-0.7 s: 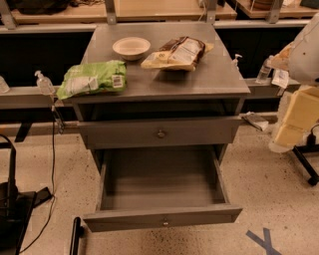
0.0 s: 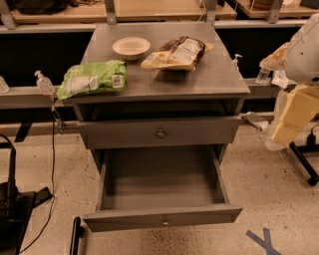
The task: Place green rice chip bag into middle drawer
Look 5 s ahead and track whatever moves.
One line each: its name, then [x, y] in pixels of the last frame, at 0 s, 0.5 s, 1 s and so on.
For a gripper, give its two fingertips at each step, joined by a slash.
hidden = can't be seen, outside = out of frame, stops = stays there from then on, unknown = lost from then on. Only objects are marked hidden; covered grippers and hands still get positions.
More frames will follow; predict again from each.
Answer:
robot gripper: [273, 147]/[271, 132] [240, 126]/[238, 112] [206, 106]/[205, 92] [176, 92]/[175, 78] [152, 91]/[151, 76] [128, 90]/[127, 74] [119, 93]/[117, 75] [116, 98]/[114, 77] [112, 98]/[111, 80] [106, 94]/[106, 84] [102, 94]/[103, 87]

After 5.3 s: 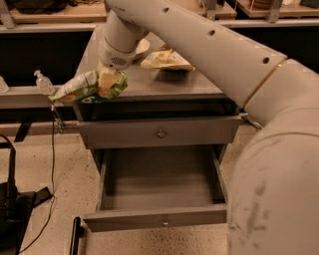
green rice chip bag: [91, 88] [99, 93] [108, 106] [119, 123] [130, 141] [135, 163] [137, 175] [140, 184] [146, 193] [147, 195] [150, 196]
robot gripper: [103, 95]/[103, 89] [111, 101]/[111, 94] [120, 114]/[120, 108] [130, 131]/[130, 125] [140, 148]/[139, 142] [142, 171]/[142, 165] [143, 184]/[143, 178] [146, 192]/[145, 186] [152, 199]/[151, 194] [153, 201]/[151, 195] [153, 205]/[152, 195]

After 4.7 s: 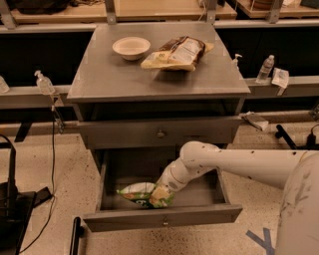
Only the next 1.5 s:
green rice chip bag: [147, 195] [152, 196] [156, 197] [159, 198]
robot gripper: [153, 202]/[152, 196] [153, 206]/[152, 194] [153, 211]/[152, 193] [153, 214]/[152, 192]

